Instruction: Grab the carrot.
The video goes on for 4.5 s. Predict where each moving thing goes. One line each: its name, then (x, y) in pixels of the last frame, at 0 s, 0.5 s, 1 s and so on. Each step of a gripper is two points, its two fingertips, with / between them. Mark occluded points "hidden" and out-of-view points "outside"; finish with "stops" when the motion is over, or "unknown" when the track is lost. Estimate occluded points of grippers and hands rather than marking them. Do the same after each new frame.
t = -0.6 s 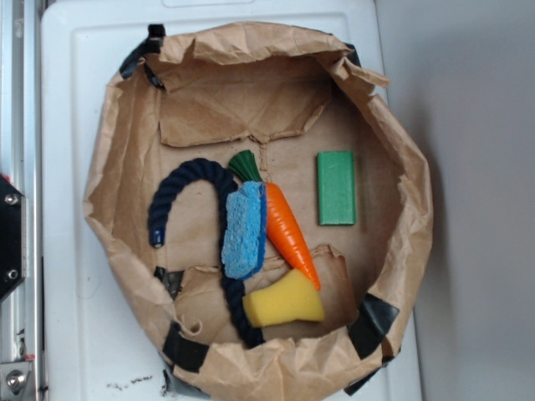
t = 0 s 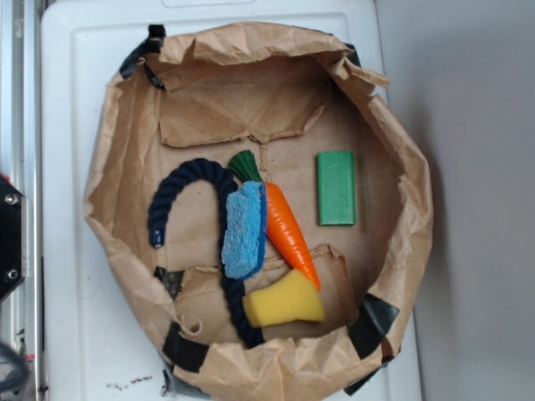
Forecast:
orange toy carrot: (278, 220) (278, 220) (278, 220) (278, 220) (278, 220) (278, 220) (278, 220) (274, 223) (253, 242) (244, 250)
blue sponge: (244, 230) hidden hidden hidden hidden (244, 230) (244, 230) hidden hidden (213, 253)
yellow sponge: (284, 302) (284, 302) (284, 302) (284, 302) (284, 302) (284, 302) (284, 302) (277, 310) (255, 327) (262, 330)
dark blue rope: (208, 232) hidden hidden hidden hidden (208, 232) (208, 232) (205, 233) (190, 236) (187, 246)
black robot gripper: outside outside outside (272, 147)/(272, 250) (295, 148)/(295, 249) (317, 150)/(317, 247) (322, 150)/(322, 242) (288, 186)/(277, 285) (259, 206)/(242, 296) (262, 221)/(240, 301)

